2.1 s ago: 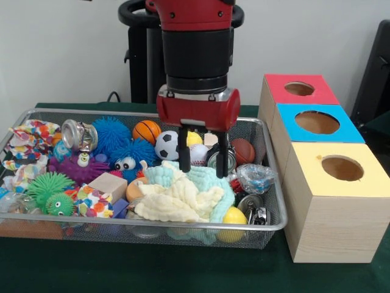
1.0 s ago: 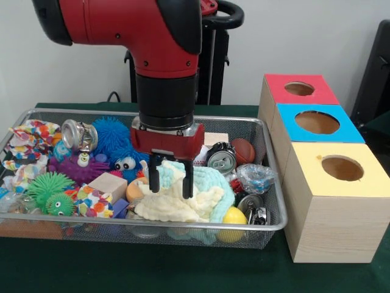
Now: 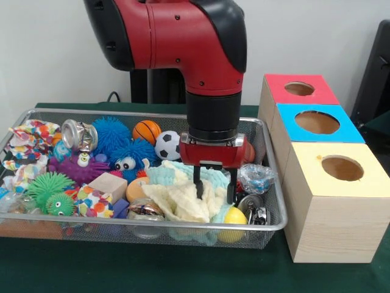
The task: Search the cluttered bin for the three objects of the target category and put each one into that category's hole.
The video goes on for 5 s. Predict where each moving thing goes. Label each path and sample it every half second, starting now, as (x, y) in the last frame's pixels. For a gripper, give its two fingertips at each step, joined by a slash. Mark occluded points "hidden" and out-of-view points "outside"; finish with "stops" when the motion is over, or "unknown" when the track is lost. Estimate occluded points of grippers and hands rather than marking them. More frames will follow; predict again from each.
pale yellow cloth: (185, 197) (184, 197) (184, 198) (182, 197) (180, 195) (180, 193) (182, 170) (193, 139) (200, 111) (199, 87) (201, 79)
mint green cloth: (196, 196) (195, 197) (194, 198) (192, 198) (191, 195) (190, 192) (188, 174) (194, 152) (200, 125) (205, 99) (207, 92)
crushed black can: hidden hidden hidden hidden hidden (222, 159) (226, 151) (228, 141) (230, 132) (232, 129) (232, 129)
small soccer ball: (169, 146) (169, 146) (169, 146) (169, 146) (169, 146) (169, 146) (169, 144) (169, 141) (168, 132) (166, 129) (166, 128)
gripper: (224, 201)/(200, 200) (224, 203)/(200, 201) (219, 208)/(195, 206) (205, 209)/(203, 208) (202, 212)/(202, 212) (203, 198)/(203, 198) (207, 166)/(207, 166) (223, 127)/(223, 127) (224, 99)/(224, 99) (220, 71)/(220, 71) (219, 62)/(219, 62)

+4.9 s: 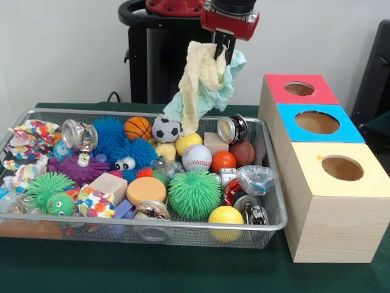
pale yellow cloth: (201, 79) (205, 81) (215, 94) (213, 117) (206, 131) (208, 138) (218, 138) (217, 140) (214, 143) (210, 146) (210, 145)
mint green cloth: (207, 92) (212, 92) (227, 99) (233, 113) (232, 125) (235, 133) (239, 134) stops
crushed black can: (232, 129) (232, 129) (235, 135) (244, 150) (248, 158) (252, 159) stops
gripper: (219, 62)/(219, 62) (224, 64)/(224, 64) (243, 74)/(243, 74) (247, 100)/(247, 100) (226, 134)/(226, 134) (231, 145)/(231, 145) (243, 145)/(243, 145) (257, 148)/(236, 143) (253, 150)/(231, 144) (228, 133)/(207, 126) (209, 101)/(187, 93)

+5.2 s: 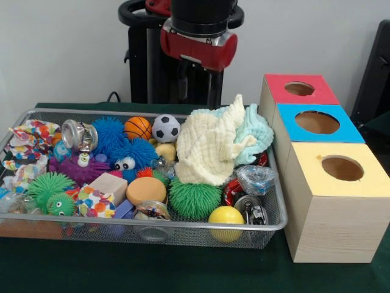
crumpled polka-dot wrapper: (94, 204) (94, 204) (94, 204) (94, 204) (94, 204) (94, 204) (94, 204) (94, 204) (96, 204) (114, 207) (146, 208)
multicolored spiky caterpillar toy: (66, 202) (66, 202) (66, 202) (66, 202) (66, 203) (65, 205) (65, 205) (65, 205) (67, 205) (73, 205) (77, 206)
toy hamburger: (146, 192) (146, 192) (146, 192) (146, 192) (146, 192) (146, 192) (146, 192) (146, 192) (146, 192) (152, 191) (161, 185)
blue plastic block: (123, 214) (123, 214) (123, 214) (123, 214) (123, 214) (123, 214) (123, 214) (123, 214) (124, 214) (131, 216) (148, 219)
crushed gold can: (152, 220) (152, 220) (152, 220) (152, 220) (152, 220) (152, 220) (152, 220) (152, 220) (152, 220) (162, 221) (183, 220)
gripper: (202, 107)/(179, 100) (163, 135)/(141, 127) (117, 141)/(96, 133) (93, 159)/(74, 151) (81, 196)/(62, 187) (74, 215)/(54, 206) (74, 215)/(54, 206) (75, 215)/(54, 206) (79, 213)/(58, 204) (123, 213)/(102, 204) (159, 220)/(138, 213)

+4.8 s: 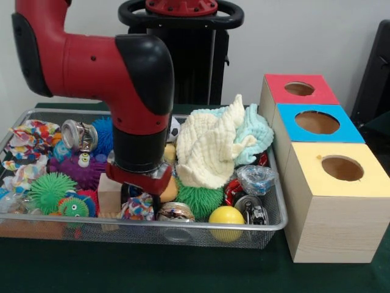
crumpled polka-dot wrapper: (138, 209) (158, 206) (165, 196) (162, 181) (144, 143) (118, 137) (133, 186) (134, 201) stops
toy hamburger: (160, 189) (161, 180) (162, 174) (161, 178) (157, 189) stops
blue plastic block: (141, 220) (158, 217) (162, 215) stops
crushed gold can: (176, 222) (194, 218) (194, 214) (195, 214) (194, 215) stops
gripper: (143, 216)/(122, 209) (170, 214)/(149, 207) (179, 200)/(160, 193) (175, 189)/(155, 182) (159, 143)/(138, 134) (124, 129)/(103, 119) (141, 134)/(120, 124) (168, 132)/(146, 124) (151, 146)/(130, 137) (70, 170)/(50, 158) (10, 181)/outside

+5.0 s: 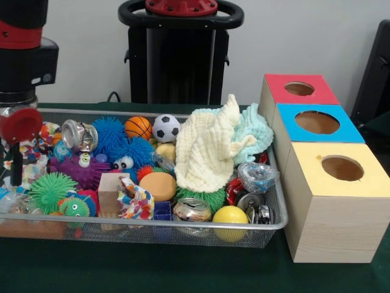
multicolored spiky caterpillar toy: (77, 206) (77, 206) (77, 206) (77, 206) (79, 208) (80, 207) (81, 207) (86, 204) (97, 200) (108, 195) (108, 188)
wooden cube: (114, 192) (114, 192) (114, 192) (114, 192) (114, 192) (115, 192) (116, 192) (121, 192) (132, 189) (138, 187) (138, 184)
toy hamburger: (157, 189) (157, 189) (157, 189) (157, 189) (157, 189) (157, 189) (157, 189) (158, 189) (163, 187) (169, 186) (169, 186)
gripper: (10, 181)/outside (14, 192)/outside (18, 193)/(3, 180) (51, 196)/(34, 184) (81, 202)/(63, 191) (93, 209)/(75, 199) (95, 207)/(83, 200) (93, 201)/(93, 201) (105, 192)/(105, 192) (115, 183)/(115, 183) (115, 175)/(115, 175)

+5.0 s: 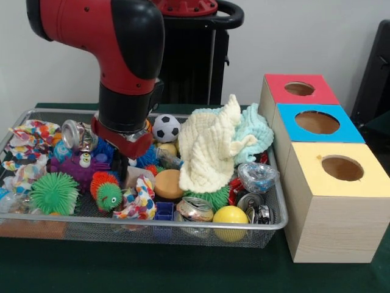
crumpled polka-dot wrapper: (137, 201) (136, 201) (133, 203) (130, 204) (127, 204) (127, 204) (124, 206) (106, 211) (116, 212) (119, 214) (121, 214)
multicolored spiky caterpillar toy: (108, 188) (118, 177) (133, 168) (152, 166) (164, 172) (161, 173) (151, 175) (110, 183) (89, 179) (101, 186) (102, 188)
wooden cube: (138, 184) (143, 182) (144, 182) (138, 187) (130, 192) (130, 192) (122, 194) (85, 201) (73, 204) (76, 206) (77, 206)
toy hamburger: (169, 186) (173, 188) (173, 193) (170, 194) (166, 193) stops
blue plastic block: (163, 214) (162, 214) (158, 215) (156, 215) (154, 215) stops
gripper: (115, 176)/(115, 176) (122, 166)/(122, 166) (138, 157)/(138, 157) (167, 158)/(167, 158) (177, 160)/(177, 160) (164, 165)/(162, 164) (165, 171)/(151, 158) (119, 177)/(107, 164) (76, 183)/(64, 170) (93, 193)/(80, 181) (102, 192)/(89, 182)

